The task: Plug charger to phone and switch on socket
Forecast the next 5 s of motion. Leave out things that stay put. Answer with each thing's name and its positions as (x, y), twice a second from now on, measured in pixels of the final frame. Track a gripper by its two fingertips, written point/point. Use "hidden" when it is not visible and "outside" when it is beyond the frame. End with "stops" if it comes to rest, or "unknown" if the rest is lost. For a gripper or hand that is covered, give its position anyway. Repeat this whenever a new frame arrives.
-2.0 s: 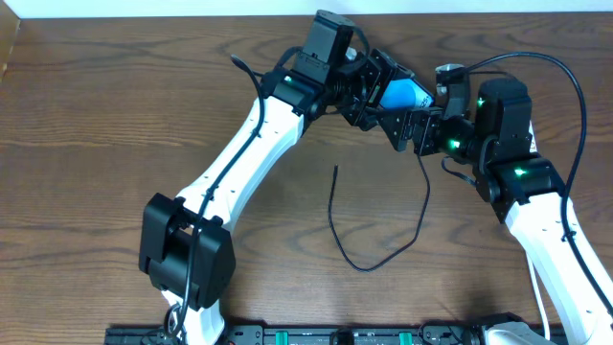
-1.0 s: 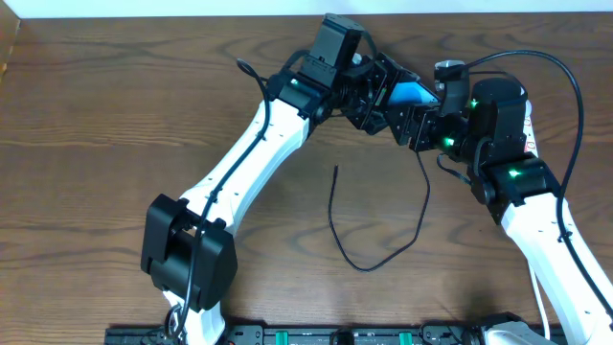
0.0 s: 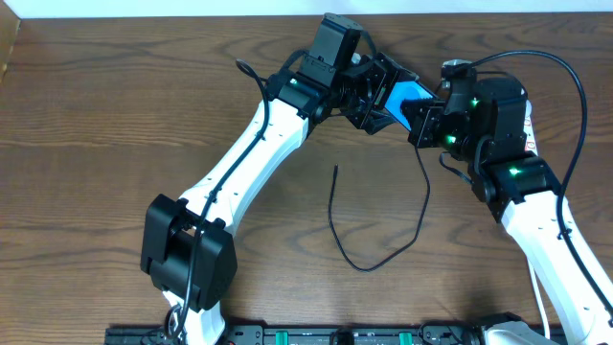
smartphone with blue screen: (408, 102) (415, 95) (426, 77) (403, 75) (394, 69) (391, 68) (389, 67) (387, 64) (373, 62) (322, 66) (247, 89)
robot's left gripper: (399, 114)/(417, 80) (391, 113)/(414, 70) (350, 76)/(369, 32) (353, 66)/(371, 20) (361, 62)/(376, 15) (374, 62)/(392, 27) (378, 52)/(386, 38) (381, 46)/(382, 44) (380, 49)/(380, 47) (316, 51)/(317, 50) (257, 66)/(258, 65)
robot's right gripper: (404, 104)/(404, 104) (414, 101)/(414, 101) (427, 79)/(427, 79) (406, 69)/(406, 69) (390, 71)/(390, 71) (388, 69)/(388, 69) (386, 67)/(386, 67) (383, 67)/(383, 67) (391, 41)/(375, 79) (400, 43)/(394, 79) (385, 85)/(399, 110)

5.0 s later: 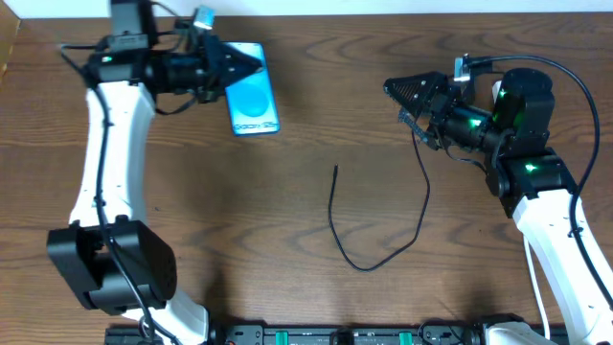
smartphone with blue screen: (250, 89) (213, 86) (204, 85) (205, 86) (205, 87) (205, 88) (206, 89) (206, 89) (206, 88) (204, 82) (203, 76)
black charging cable: (428, 192) (428, 192) (428, 192) (428, 192) (428, 192) (428, 192) (428, 192) (428, 192) (425, 193) (410, 198) (395, 204)
robot's left gripper: (262, 66)/(263, 65) (223, 60)/(223, 59) (217, 59)/(218, 58) (218, 61)/(219, 61) (218, 61)/(219, 61) (218, 61)/(219, 61) (219, 64)/(219, 63) (219, 64)/(219, 63) (219, 64)/(219, 63) (219, 64)/(219, 63) (218, 50)/(218, 49)
robot's right gripper: (386, 85)/(399, 110) (372, 94)/(395, 118) (337, 108)/(375, 129) (321, 151)/(360, 162) (327, 167)/(366, 174) (326, 172)/(364, 178) (325, 176)/(356, 180) (325, 177)/(350, 181) (336, 178)/(337, 179) (334, 178)/(334, 178) (256, 164)/(256, 164)

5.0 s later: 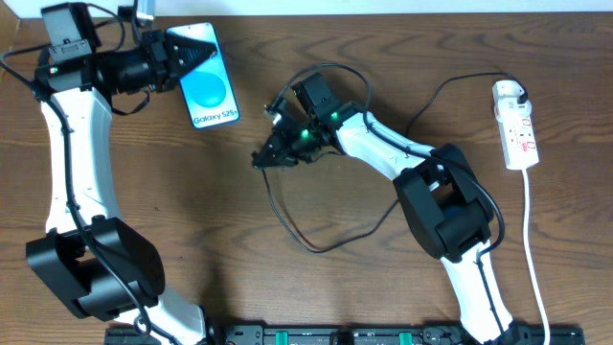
smartphone with blue screen: (203, 76) (194, 57) (192, 46) (200, 43) (204, 38) (202, 21) (215, 19) (225, 22) stops
black charging cable: (395, 204) (392, 199) (393, 194) (396, 188) (397, 177) (386, 164) (377, 161) stops
robot's left gripper: (218, 50)/(218, 49) (211, 28)/(211, 28) (202, 16)/(202, 15) (213, 20)/(213, 19) (211, 10)/(212, 9) outside outside outside outside outside outside
robot's right gripper: (256, 164)/(256, 164) (242, 157)/(242, 157) (246, 144)/(246, 144) (254, 140)/(254, 140) (262, 125)/(262, 125) (252, 93)/(252, 93) (247, 90)/(247, 90) stops

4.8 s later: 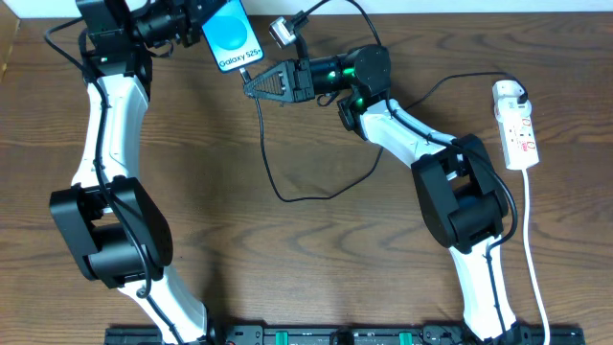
robot's right gripper: (247, 89)/(247, 89) (251, 82)/(251, 82) (251, 77)/(251, 77) (250, 76)/(250, 76) (250, 77)/(250, 77) (251, 77)/(251, 77) (251, 82)/(251, 82) (250, 81)/(250, 81) (247, 76)/(247, 76) (247, 73)/(247, 73) (254, 45)/(250, 57)

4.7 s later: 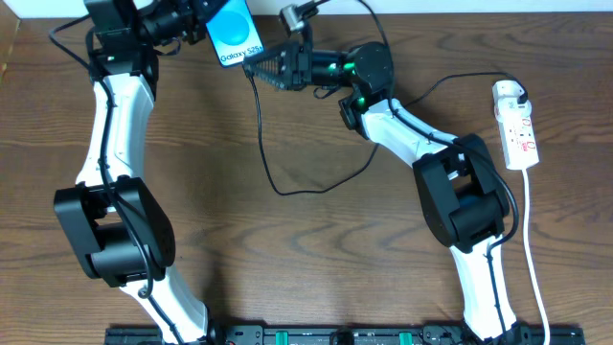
smartphone with blue screen: (228, 19) (223, 23) (218, 27) (226, 38) (254, 60) (282, 86) (317, 120) (346, 133) (339, 131) (320, 130) (324, 139)
black charging cable: (373, 156) (370, 156) (368, 156) (366, 158) (364, 164) (361, 169) (359, 172) (362, 165) (361, 164) (359, 167) (358, 171)
robot's left gripper: outside outside (229, 4)/(229, 3) (231, 5)/(231, 4) (269, 32)/(269, 32) (293, 72)/(294, 72) (328, 106)/(329, 106) (356, 119)/(357, 118) (344, 117)/(345, 116) (323, 117)/(324, 116) (328, 125)/(329, 125)
robot's right gripper: (248, 61)/(247, 65) (261, 40)/(256, 52) (278, 53)/(286, 77) (295, 76)/(311, 99) (336, 88)/(366, 108) (369, 93)/(409, 108) (372, 96)/(414, 111) (373, 105)/(416, 120) (374, 109)/(417, 122) (369, 110)/(412, 121) (368, 109)/(412, 119)

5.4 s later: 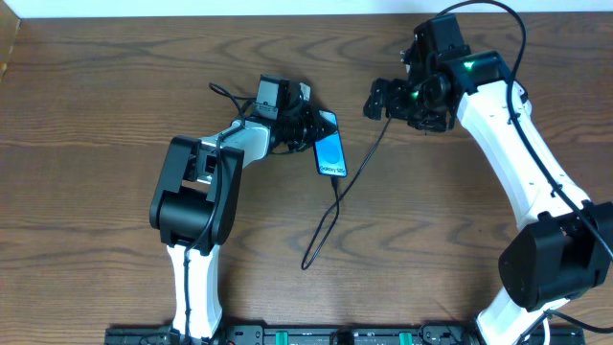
robot's left gripper: (334, 130)/(335, 130) (333, 136)/(335, 135) (332, 137)/(339, 133) (331, 138)/(348, 127) (328, 137)/(349, 125) (302, 126)/(323, 111) (300, 127)/(323, 111) (293, 128)/(317, 111) (292, 127)/(316, 109) (295, 126)/(322, 109) (295, 125)/(323, 109)

